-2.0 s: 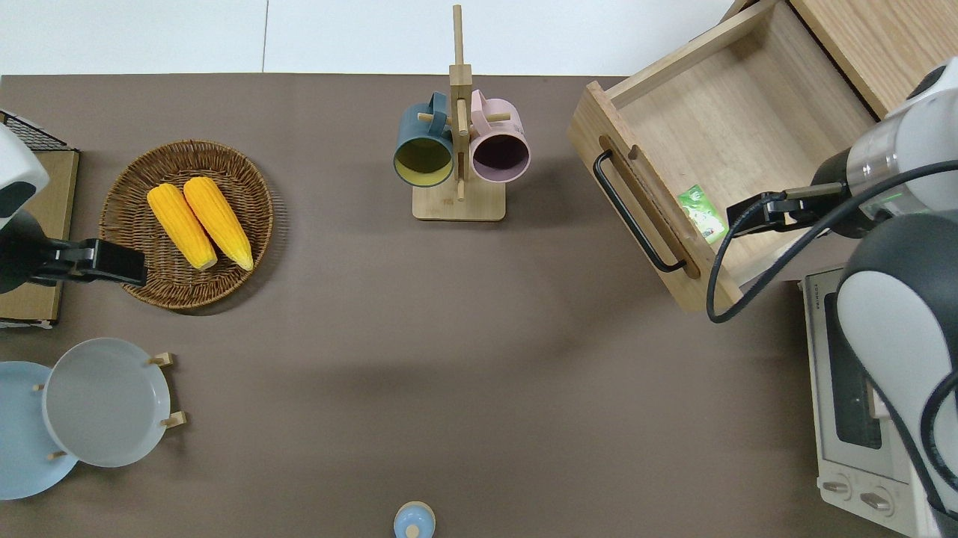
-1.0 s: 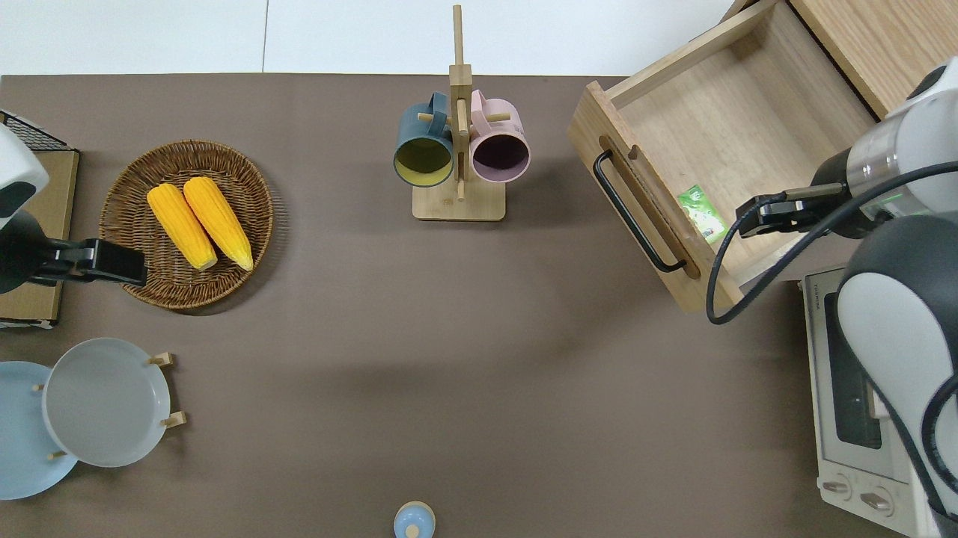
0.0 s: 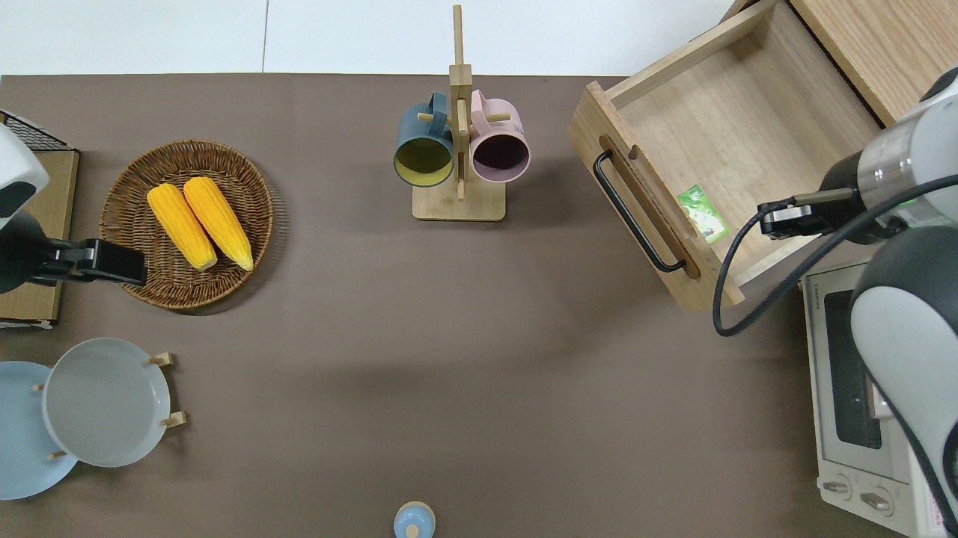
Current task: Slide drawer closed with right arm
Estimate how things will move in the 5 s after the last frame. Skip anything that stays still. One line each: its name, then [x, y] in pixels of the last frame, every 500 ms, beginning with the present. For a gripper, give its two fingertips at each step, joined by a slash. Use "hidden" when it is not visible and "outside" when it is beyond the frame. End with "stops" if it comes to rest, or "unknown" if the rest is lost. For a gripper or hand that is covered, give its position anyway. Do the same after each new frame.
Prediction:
wooden drawer with black handle: [733, 155] [733, 155] [733, 155] [733, 155] [733, 155] [733, 155] [733, 155] [734, 155] [738, 152] [763, 138] [798, 116]
robot's right gripper: [781, 230]/[780, 230] [811, 247]/[810, 247] [750, 256]/[749, 256] [637, 276]/[636, 275] [559, 262]/[559, 262] [535, 245]/[535, 245] [568, 228]/[567, 228] [576, 228]/[575, 228] [593, 222]/[593, 221] [623, 212]/[622, 212] [661, 201]/[661, 201]

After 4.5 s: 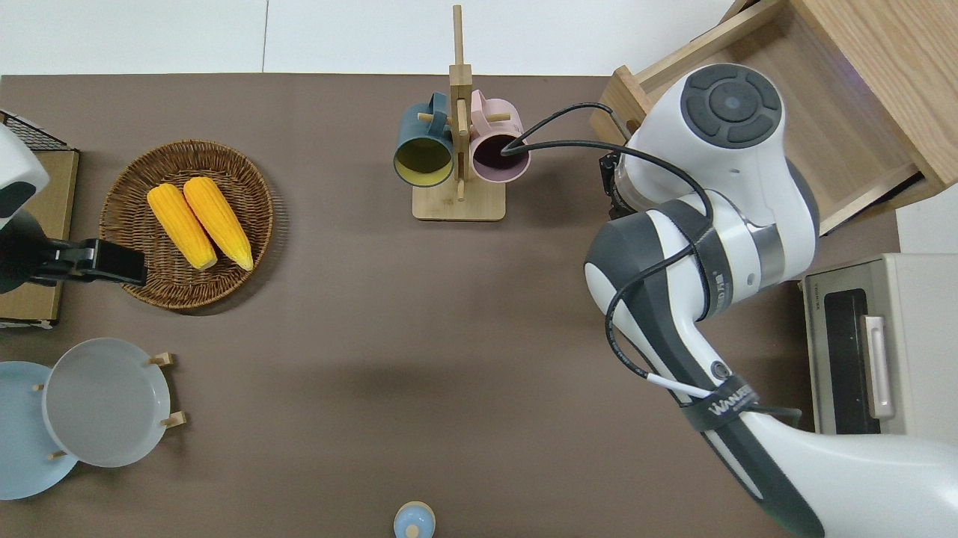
wooden drawer with black handle: [760, 139] [796, 118] [831, 96] [865, 76] [888, 62] stops
robot's right gripper: [619, 213]/[619, 213] [657, 203]/[657, 203] [709, 182]/[708, 181] [732, 168]/[732, 167] [767, 155]/[766, 154] [767, 154]/[767, 153] [741, 152]/[741, 152] [708, 186]/[707, 186] [726, 237]/[725, 237] [753, 248]/[752, 248] [771, 248]/[723, 242]

